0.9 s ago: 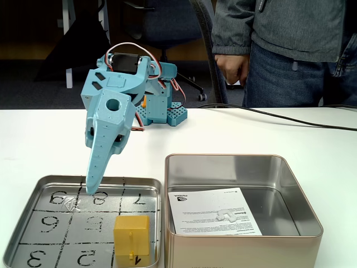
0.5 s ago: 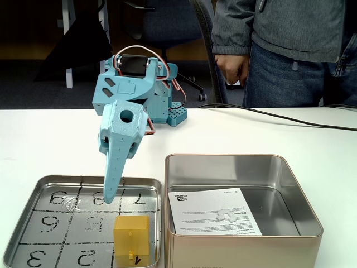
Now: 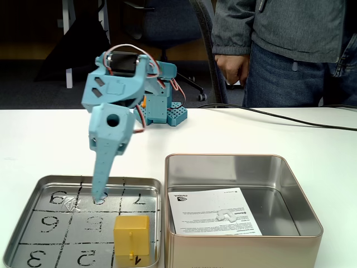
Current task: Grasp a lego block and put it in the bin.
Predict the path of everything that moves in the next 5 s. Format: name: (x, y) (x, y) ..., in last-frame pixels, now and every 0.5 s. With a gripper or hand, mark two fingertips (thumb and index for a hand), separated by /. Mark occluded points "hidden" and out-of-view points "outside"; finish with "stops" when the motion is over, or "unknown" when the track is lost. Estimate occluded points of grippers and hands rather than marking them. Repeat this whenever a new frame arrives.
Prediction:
yellow lego block: (132, 236) (132, 236) (132, 236) (132, 236) (133, 238) (119, 228) (150, 221) (181, 214) (206, 209) (206, 212) (205, 214)
light blue robot gripper: (97, 200)/(97, 195) (119, 190)/(117, 186) (134, 203)/(127, 198) (133, 238)/(128, 224) (134, 244)/(130, 227) (119, 238)/(119, 221) (153, 230)/(148, 216) (186, 223)/(177, 210) (202, 213)/(190, 202) (149, 191)/(143, 183) (95, 170)/(96, 165)
person's hand: (243, 85)/(235, 79) (242, 86)/(235, 80) (241, 87)/(234, 80) (241, 87)/(234, 80) (240, 87)/(233, 82) (240, 87)/(233, 82) (240, 87)/(233, 82) (240, 87)/(233, 82) (244, 86)/(236, 81) (261, 78)/(251, 77) (279, 71)/(266, 73)

